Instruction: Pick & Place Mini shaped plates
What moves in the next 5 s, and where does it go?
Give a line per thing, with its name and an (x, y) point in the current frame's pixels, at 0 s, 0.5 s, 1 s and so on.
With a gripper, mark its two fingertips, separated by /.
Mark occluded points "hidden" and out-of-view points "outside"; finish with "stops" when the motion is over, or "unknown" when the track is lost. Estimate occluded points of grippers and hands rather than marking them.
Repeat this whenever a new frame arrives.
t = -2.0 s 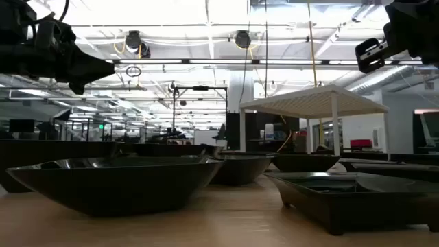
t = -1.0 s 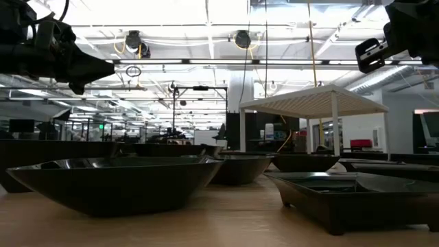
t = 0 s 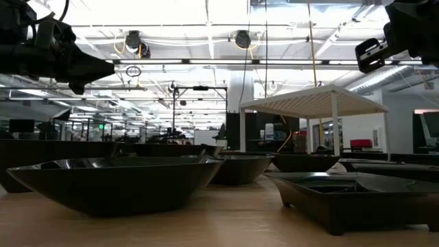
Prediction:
robot's right gripper: (390, 30)/(390, 30) (390, 30)/(390, 30) (390, 30)/(390, 30) (384, 18)/(384, 18) (355, 19)/(355, 19) (351, 17)/(343, 27) outside/(321, 2) (346, 84)/(345, 98) (365, 151)/(371, 154) (362, 162)/(367, 167) (370, 167)/(371, 168)

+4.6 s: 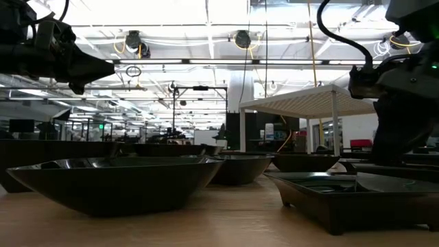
small black shallow plate: (370, 167) (371, 159) (372, 152) (373, 75) (311, 12) (314, 61) hidden hidden hidden hidden hidden
robot's right gripper: (368, 165)/(371, 169) (370, 167)/(371, 168) (368, 144)/(368, 144) (360, 73)/(360, 73) (307, 15)/(307, 15) (320, 63)/(320, 63) (332, 91)/(332, 91) (331, 95)/(334, 95) (293, 20)/(292, 32) outside (371, 63)/(357, 75)

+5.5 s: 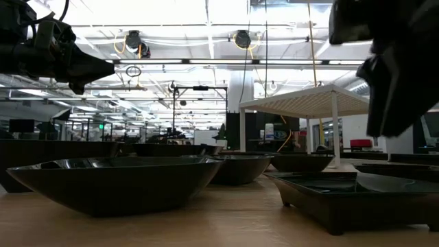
small black shallow plate: (401, 174) (401, 174) (401, 174) (401, 174) (401, 174) (377, 120) (351, 61) (325, 38) (326, 51) (331, 72) hidden
robot's right gripper: (385, 137)/(374, 137) (383, 163)/(373, 163) (386, 173)/(377, 171) (384, 172)/(380, 172) (388, 174)/(386, 174) (384, 159)/(384, 159) (356, 67)/(356, 67) (302, 20)/(302, 20) (325, 43)/(325, 43) (338, 67)/(338, 67) (331, 83)/(331, 83)

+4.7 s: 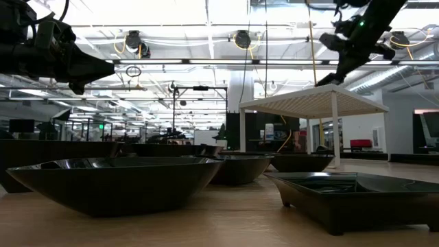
robot's right gripper: (336, 78)/(336, 78) (330, 85)/(330, 86) (324, 83)/(328, 84) outside/(276, 11) (264, 10)/(259, 29) outside outside outside outside outside outside

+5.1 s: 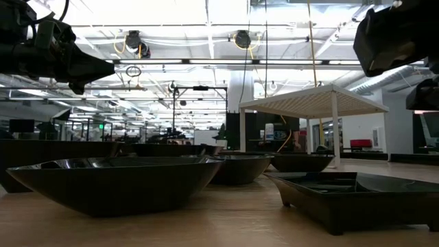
small black square plate: hidden hidden hidden hidden hidden hidden (426, 179) (417, 162) (381, 77) (311, 21) (319, 41)
robot's right gripper: outside outside outside outside (381, 68)/(380, 68) (424, 145)/(401, 154) (436, 176)/(422, 179) (429, 176)/(428, 177) (385, 83)/(385, 83) (303, 6)/(303, 6) (328, 38)/(328, 38)

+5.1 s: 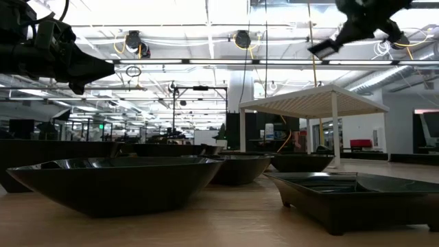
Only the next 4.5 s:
small black square plate: (324, 49) (330, 79) (329, 85) (327, 86) (327, 86) hidden hidden hidden hidden hidden
robot's right gripper: (333, 45)/(333, 45) (337, 74)/(337, 74) (331, 86)/(331, 86) (329, 84)/(329, 84) (328, 83)/(331, 84) (308, 66)/(315, 70) outside outside (331, 143)/(305, 144) (329, 169)/(307, 172)

